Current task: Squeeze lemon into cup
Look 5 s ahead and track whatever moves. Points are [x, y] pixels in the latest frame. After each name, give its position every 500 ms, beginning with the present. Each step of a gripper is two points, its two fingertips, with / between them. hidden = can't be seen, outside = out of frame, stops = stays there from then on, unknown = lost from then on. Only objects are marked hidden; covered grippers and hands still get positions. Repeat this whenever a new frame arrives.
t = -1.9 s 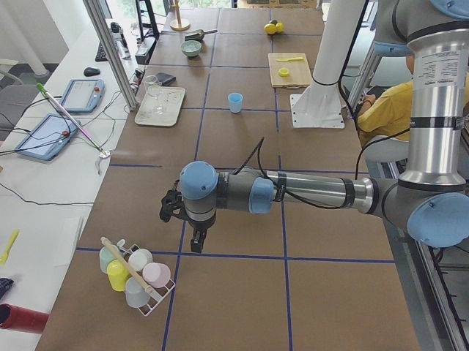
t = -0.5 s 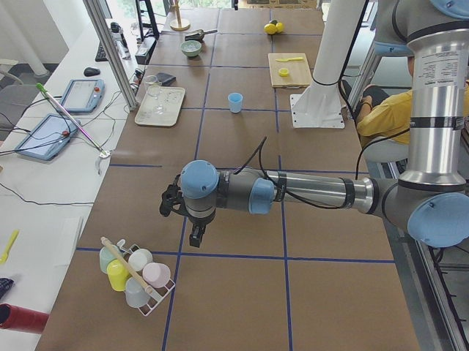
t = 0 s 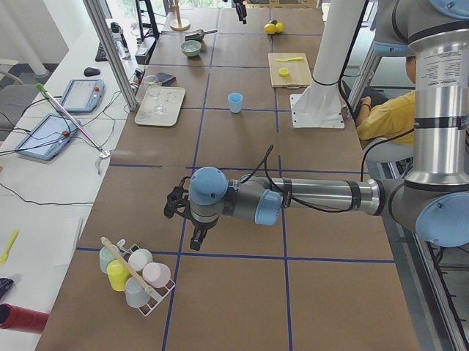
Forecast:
robot's right gripper: [244, 24]/[241, 21] [257, 45]/[252, 39] [272, 64]/[267, 57] [277, 72]/[275, 64] [280, 72]/[279, 64] [283, 74]/[283, 65] [284, 76]/[284, 68] [283, 76]/[283, 68] stops

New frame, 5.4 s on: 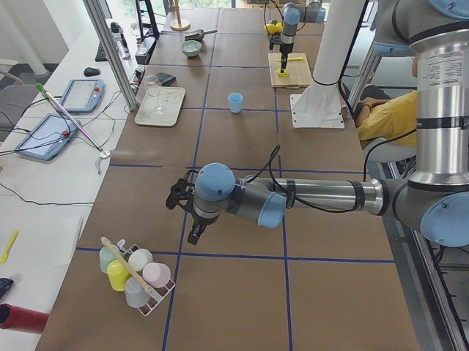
yellow lemon slice: [283, 71] [282, 71] [280, 71] [275, 70] [269, 70] [253, 76] [239, 84] [235, 92] [234, 94] hidden hidden
robot's left gripper: [195, 238]/[207, 213] [197, 237]/[210, 213] [199, 237]/[211, 213] [199, 238]/[211, 213] [199, 238]/[211, 214] [199, 238]/[212, 214] [199, 238]/[211, 213] [199, 236]/[211, 212] [200, 235]/[212, 211] [199, 235]/[212, 211] [202, 222]/[212, 199]
robot's right gripper: [281, 72]/[281, 68] [281, 72]/[281, 67] [280, 72]/[280, 67] [277, 70]/[277, 66] [268, 72]/[269, 68] [248, 76]/[250, 73] [235, 87]/[239, 83] [231, 96]/[235, 92] [231, 97]/[235, 93] [231, 95]/[237, 90] [230, 74]/[235, 68]

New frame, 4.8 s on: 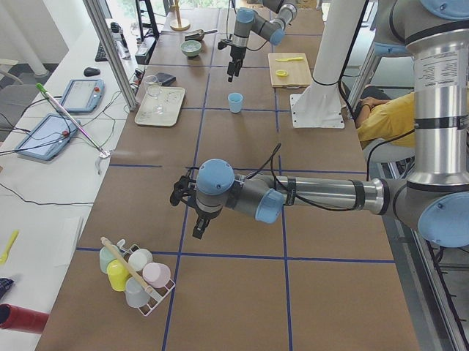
steel muddler with black tip: hidden hidden hidden [231, 199] [230, 197] [229, 195] [225, 176] [221, 128] [220, 79] [220, 72] [221, 71]
robot's left gripper: [200, 232]/[211, 208] [207, 206]/[215, 186] [216, 205]/[220, 186] [220, 209]/[222, 192] [221, 208]/[223, 194] [221, 204]/[222, 198] [216, 175]/[217, 170] [210, 102]/[212, 97] [213, 67]/[216, 64] [212, 63]/[215, 59] [214, 68]/[216, 64]
robot's right gripper: [230, 82]/[235, 77] [230, 64]/[233, 58] [230, 59]/[233, 53] [231, 59]/[233, 53] [231, 59]/[234, 53] [232, 59]/[234, 53] [232, 59]/[234, 53] [230, 55]/[233, 49] [229, 50]/[232, 44] stops

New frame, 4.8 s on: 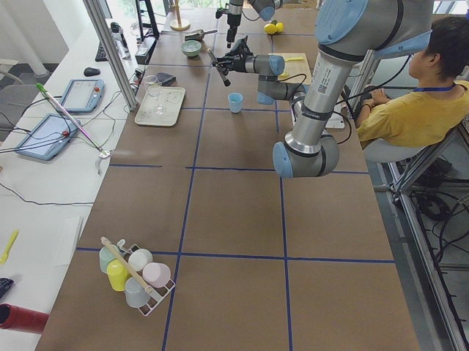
steel muddler with black tip: [219, 67] [223, 76] [225, 81] [228, 86] [230, 90] [230, 82] [225, 80] [216, 84] [209, 97] [207, 128] [209, 145]
robot's left gripper: [213, 66]/[215, 62] [217, 73]/[220, 69] [221, 78]/[223, 74] [222, 85]/[224, 82] [224, 88]/[226, 85] [225, 84]/[227, 81] [223, 66]/[226, 62] [213, 68]/[216, 65] [202, 94]/[205, 91] [198, 126]/[201, 122] [201, 152]/[202, 148]

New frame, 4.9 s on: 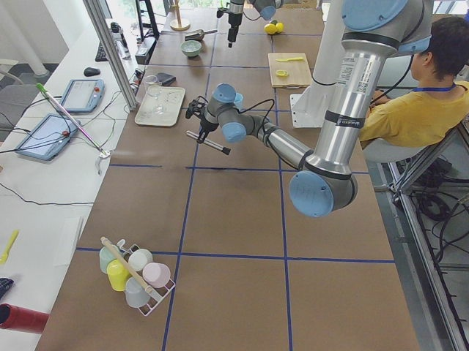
steel muddler with black tip: [208, 143] [216, 161] [224, 180] [227, 185] [228, 186] [228, 188] [229, 190] [229, 190] hidden hidden hidden
robot's left gripper: [200, 149]/[202, 145] [211, 176]/[212, 171] [216, 186]/[217, 182] [219, 189]/[220, 185] [220, 193]/[221, 189] [220, 194]/[221, 188] [210, 191]/[213, 177] [187, 192]/[194, 174] [178, 225]/[189, 202] [181, 246]/[193, 221] [190, 253]/[200, 226]
robot's right gripper: [229, 47]/[233, 42] [230, 47]/[233, 42] [230, 47]/[233, 42] [230, 47]/[233, 42] [230, 47]/[233, 41] [230, 47]/[233, 42] [230, 46]/[233, 41] [226, 36]/[228, 30] [231, 18]/[230, 13] [240, 10]/[238, 4] [241, 10]/[238, 4]

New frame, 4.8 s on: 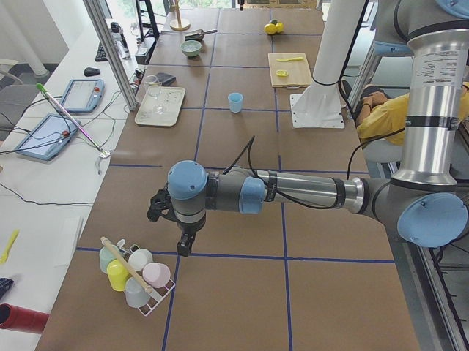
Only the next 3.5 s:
robot's left gripper: [188, 251]/[198, 224] [198, 257]/[207, 230] [199, 257]/[209, 231] [205, 254]/[216, 230] [214, 255]/[222, 230] [213, 253]/[221, 228] [213, 253]/[221, 228] [207, 247]/[216, 223]

